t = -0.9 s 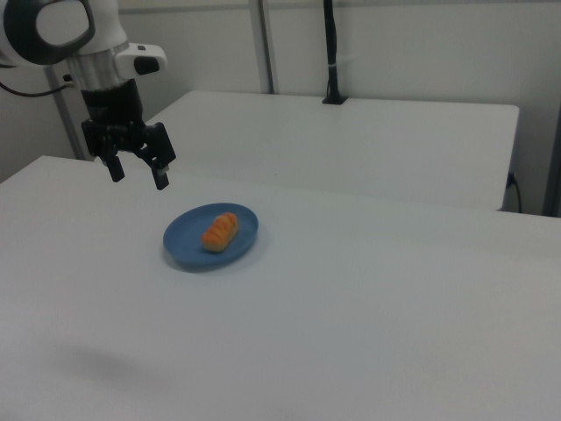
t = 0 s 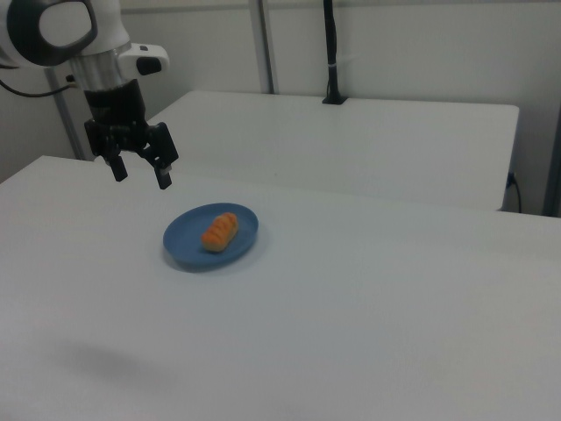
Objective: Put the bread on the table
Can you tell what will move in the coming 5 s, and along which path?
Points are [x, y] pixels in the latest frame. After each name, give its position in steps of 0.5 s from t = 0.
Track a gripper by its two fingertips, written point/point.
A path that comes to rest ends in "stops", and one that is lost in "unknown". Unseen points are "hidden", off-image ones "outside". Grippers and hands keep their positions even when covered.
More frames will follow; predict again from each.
bread roll: [220, 232] [220, 232] [220, 232] [220, 232] [220, 232] [220, 232] [220, 232] [219, 229] [212, 210] [205, 191] [187, 179]
gripper: [182, 184]/[143, 177] [218, 167]/[181, 161] [238, 171]/[204, 164] [248, 196]/[216, 189] [250, 219]/[219, 212] [253, 232]/[223, 226] [253, 236]/[227, 229] [245, 231]/[239, 230] [243, 221]/[238, 220] [228, 183]/[224, 182] [223, 182]/[218, 181]

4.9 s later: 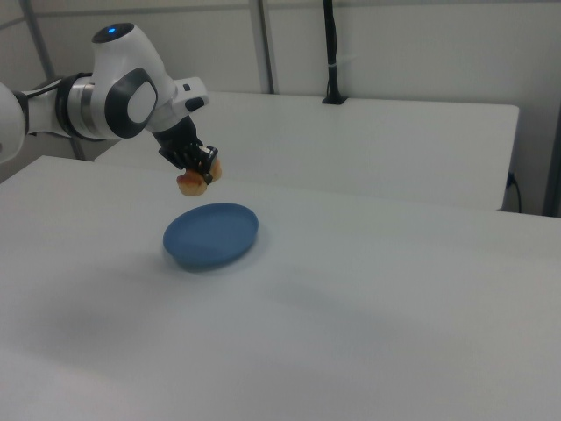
bread roll: [199, 176] [137, 189] [89, 198] hidden hidden hidden hidden hidden hidden hidden hidden
gripper: [225, 181]/[220, 180] [177, 187]/[172, 186] [95, 208]/[91, 207] [39, 242]/[35, 241] [17, 275]/[13, 275] [6, 294]/[1, 293] [13, 300]/outside [17, 299]/outside [17, 292]/outside [27, 240]/outside [95, 190]/[65, 188]

